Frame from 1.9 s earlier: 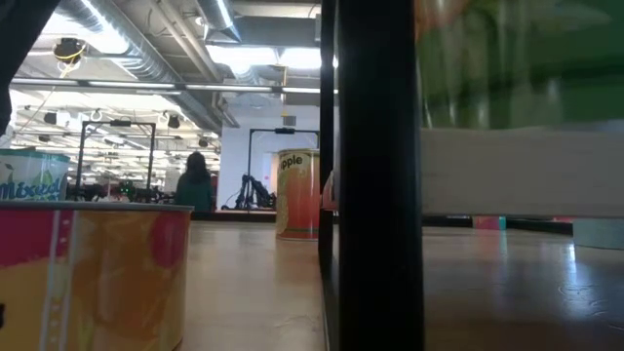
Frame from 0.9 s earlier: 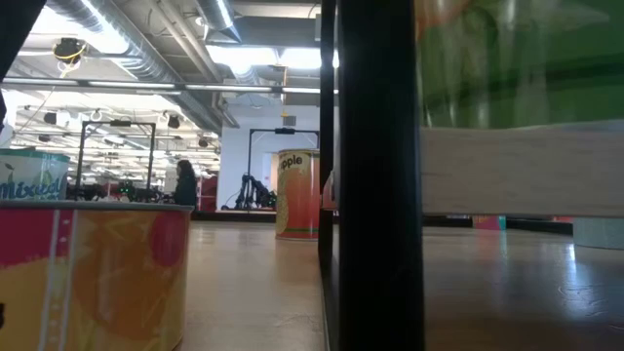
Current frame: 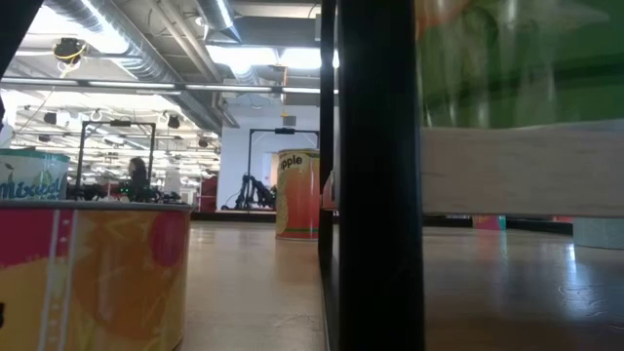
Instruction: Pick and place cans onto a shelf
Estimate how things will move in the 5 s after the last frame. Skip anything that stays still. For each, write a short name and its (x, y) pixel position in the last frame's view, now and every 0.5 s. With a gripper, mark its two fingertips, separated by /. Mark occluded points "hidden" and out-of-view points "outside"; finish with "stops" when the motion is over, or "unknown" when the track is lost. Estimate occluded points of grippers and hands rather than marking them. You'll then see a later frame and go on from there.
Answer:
robot's left gripper: outside outside outside (395, 15)/(395, 15) (404, 9)/(405, 2) outside outside outside outside stops
robot's right gripper: outside outside outside outside outside outside outside outside (515, 62)/(507, 68) (488, 111)/(478, 116) (447, 81)/(438, 87)

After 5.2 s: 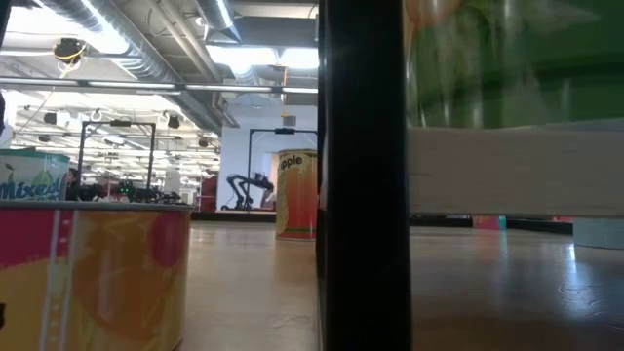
robot's left gripper: outside outside outside (226, 29)/(224, 27) (257, 95)/(254, 96) (252, 140)/(249, 140) (282, 131)/(278, 132) (283, 134)/(280, 135) (286, 142)/(282, 143) (284, 145)/(281, 145) (290, 159)/(287, 160)
robot's right gripper: (442, 63)/(432, 69) (423, 68)/(416, 72) (376, 31)/(373, 34) (365, 53)/(363, 56) (379, 58)/(377, 60) outside outside stops

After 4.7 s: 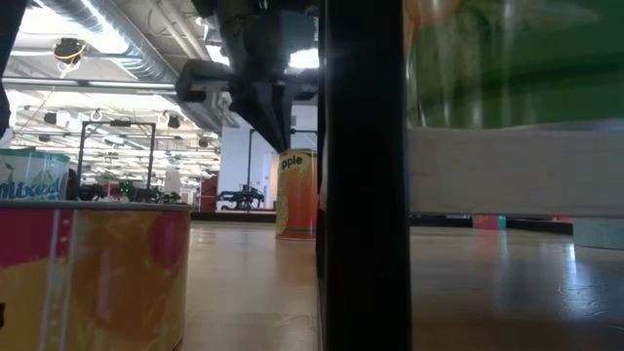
orange pineapple can: (303, 194) (313, 195) (325, 167) hidden hidden hidden hidden hidden hidden hidden hidden
robot's left gripper: (284, 149)/(281, 150) (289, 160)/(287, 160) (306, 135)/(306, 135) (349, 7)/(349, 7) outside outside outside outside outside (481, 9)/(481, 9) (491, 6)/(491, 5)

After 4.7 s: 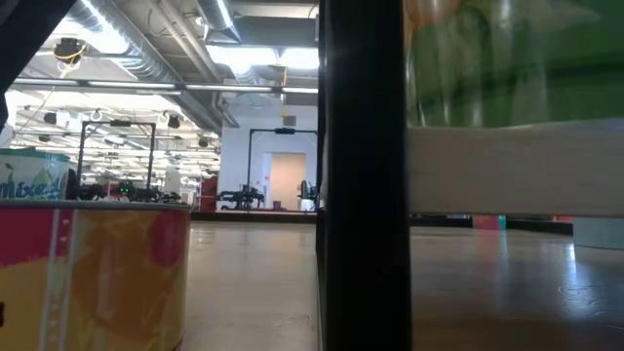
robot's left gripper: (477, 20)/(477, 20) (492, 6)/(491, 5) (490, 4)/outside outside outside outside outside stops
robot's right gripper: outside outside outside outside outside (454, 32)/(449, 38) (471, 88)/(465, 94) (468, 97)/(462, 102) (491, 74)/(483, 81) (528, 80)/(516, 89) (580, 33)/(563, 47)

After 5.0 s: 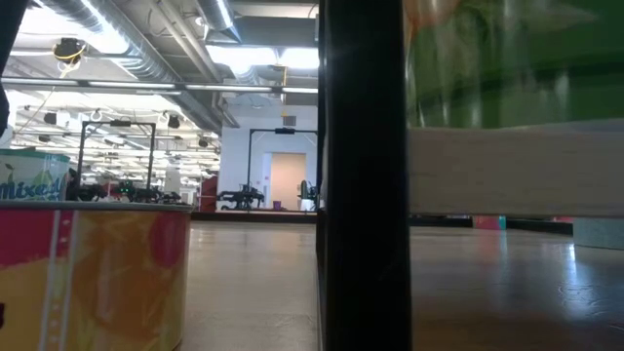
robot's right gripper: (580, 33)/(563, 47) (599, 26)/(580, 41) (499, 22)/(491, 30) outside outside outside stops

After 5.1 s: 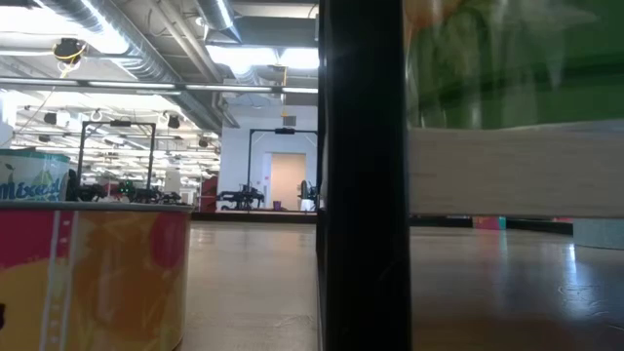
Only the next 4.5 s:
green fruit can: hidden hidden hidden (120, 117) (211, 157) (287, 190) (301, 193) (313, 195) stops
robot's left gripper: outside outside outside (132, 72)/(132, 72) (241, 106)/(241, 106) (280, 154)/(280, 154) (304, 159)/(303, 159) (317, 122)/(314, 123) (299, 26)/(298, 25) outside

